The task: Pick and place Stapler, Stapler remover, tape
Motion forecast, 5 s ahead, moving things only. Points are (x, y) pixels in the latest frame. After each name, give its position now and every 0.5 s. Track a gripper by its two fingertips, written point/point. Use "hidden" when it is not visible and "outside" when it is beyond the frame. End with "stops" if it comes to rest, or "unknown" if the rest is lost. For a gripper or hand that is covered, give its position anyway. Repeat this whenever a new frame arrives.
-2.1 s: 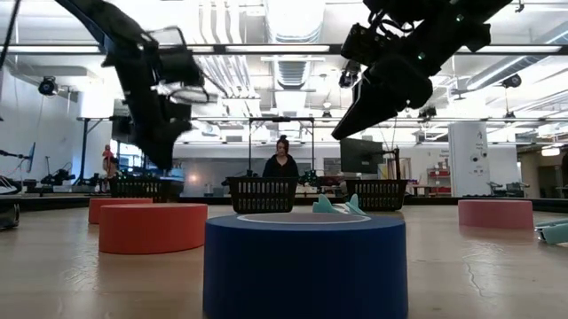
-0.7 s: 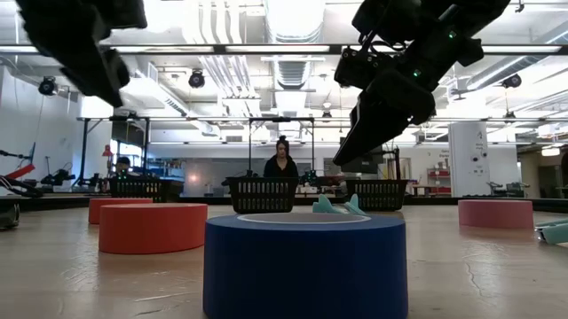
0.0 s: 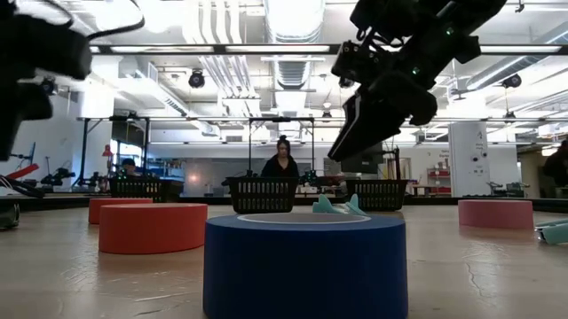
robot's left gripper: (1, 154)/outside outside outside outside outside outside outside outside outside outside outside
robot's right gripper: (335, 158)/(330, 157) (323, 143)/(318, 140) (322, 142)/(316, 139) (323, 142)/(316, 139) (320, 139)/(313, 134) (315, 131)/(305, 124) stops

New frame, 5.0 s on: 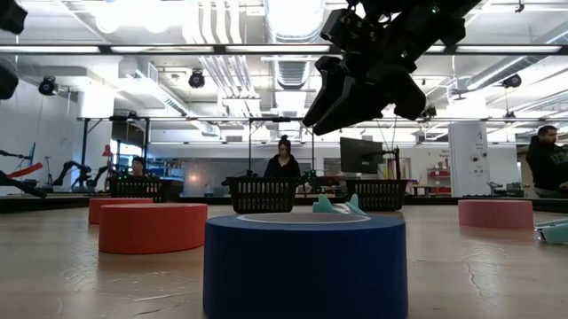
black stapler: hidden hidden hidden (53, 182) (218, 157) (240, 169) (263, 181) hidden hidden hidden hidden
robot's left gripper: outside outside outside (80, 179)/(65, 184) (222, 161)/(220, 164) (250, 166)/(250, 168) (256, 172)/(257, 175) (261, 165)/(264, 171) (273, 140)/(276, 142) (275, 120)/(279, 121) (274, 120)/(278, 121)
robot's right gripper: (316, 132)/(306, 124) (315, 132)/(306, 124) (316, 132)/(306, 124) (310, 126)/(301, 119) (321, 128)/(313, 123) (361, 140)/(355, 139) (377, 144)/(372, 151) (379, 150)/(378, 161) (375, 153)/(381, 164) (347, 177)/(360, 189) (341, 216)/(359, 223)

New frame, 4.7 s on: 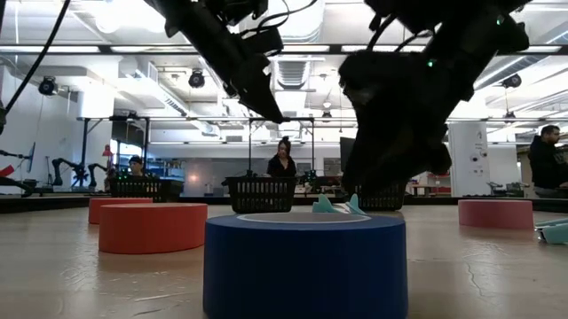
mint green staple remover: (338, 208) (328, 208) (352, 208) (362, 173) (329, 149) (287, 154) hidden hidden hidden hidden hidden
robot's left gripper: (275, 120)/(278, 121) (274, 121)/(277, 122) (274, 121)/(277, 122) (274, 121)/(277, 122) (274, 121)/(277, 122) (249, 97)/(254, 96) (222, 96)/(227, 92) (213, 104)/(218, 100) (213, 104)/(218, 100) (222, 93)/(227, 89) (223, 84)/(230, 81)
robot's right gripper: (345, 188)/(361, 199) (332, 216)/(350, 223) (352, 220)/(357, 222) (371, 187)/(372, 187) (320, 137)/(321, 137) (283, 146)/(284, 146) (266, 177)/(269, 176) (259, 172)/(265, 170) (305, 124)/(311, 127) (435, 132)/(430, 142) outside

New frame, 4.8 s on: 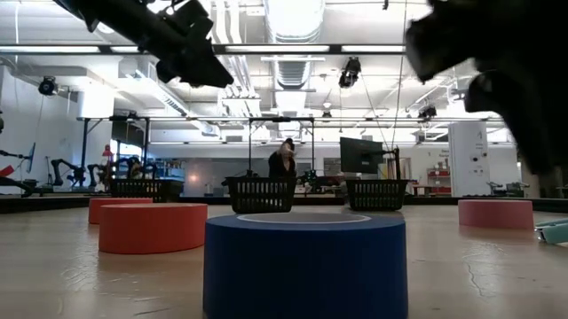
mint green stapler: (556, 232) (554, 231) (552, 230) (551, 229) (529, 221) (493, 208) (457, 194) (356, 161) (274, 144) (264, 183) hidden
robot's left gripper: (223, 85)/(229, 82) (224, 82)/(231, 79) (228, 74)/(236, 69) (228, 74)/(236, 69) (228, 74)/(236, 69) (228, 74)/(236, 69) (228, 74)/(236, 69) (228, 75)/(236, 70) (227, 78)/(235, 73) (223, 87)/(230, 82) (220, 94)/(227, 90)
robot's right gripper: outside/(550, 172) outside outside outside outside/(559, 217) outside (515, 228)/(503, 225) (335, 165)/(335, 163) (262, 141)/(267, 140) (258, 175)/(265, 171) (304, 153)/(308, 151)

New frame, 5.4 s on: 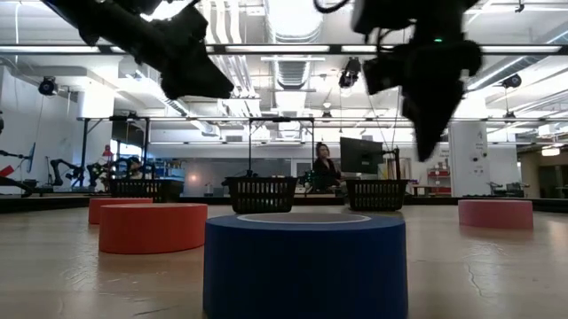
pink tape roll: (495, 214) (495, 214) (493, 214) (495, 214) (481, 213) (405, 171) (370, 159) (365, 176) hidden hidden hidden
robot's left gripper: (227, 96)/(231, 90) (258, 120)/(257, 113) (263, 121)/(263, 113) stops
robot's right gripper: (424, 158)/(421, 161) (512, 201)/(505, 199) (494, 191)/(489, 191) (494, 232)/(487, 227) (469, 205)/(465, 205) (419, 174)/(417, 174) (353, 129)/(354, 128) (369, 176)/(371, 175) (363, 181)/(366, 179) (369, 181)/(373, 178) (356, 155)/(360, 154)

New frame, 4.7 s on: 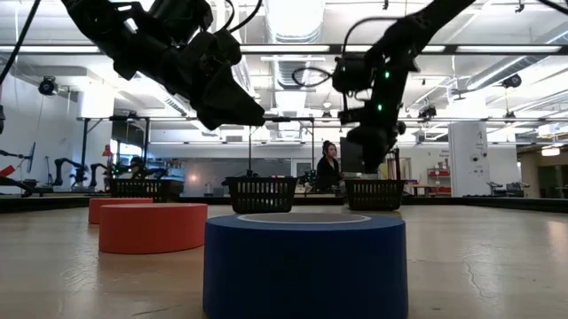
red tape roll: (121, 211) (121, 211) (121, 211) (124, 209) (154, 197) (231, 147) (245, 127) (258, 107) (261, 106) (264, 105) (297, 125)
robot's left gripper: (261, 123)/(261, 115) (254, 132)/(253, 125) (153, 181)/(146, 177) (128, 202)/(126, 202) (152, 198)/(151, 198) (229, 135)/(231, 135) (243, 112)/(246, 111) (247, 104)/(249, 103) (250, 96)/(253, 95) (250, 99)/(254, 96) (250, 102)/(256, 99)
robot's right gripper: (369, 173)/(373, 170) (346, 153)/(349, 153) (339, 146)/(341, 148) (324, 138)/(327, 141) (313, 131)/(317, 134) (277, 105)/(284, 113) (268, 93)/(277, 101) (264, 89)/(276, 100) (266, 91)/(278, 102) (270, 97)/(279, 104) (293, 117)/(300, 121)

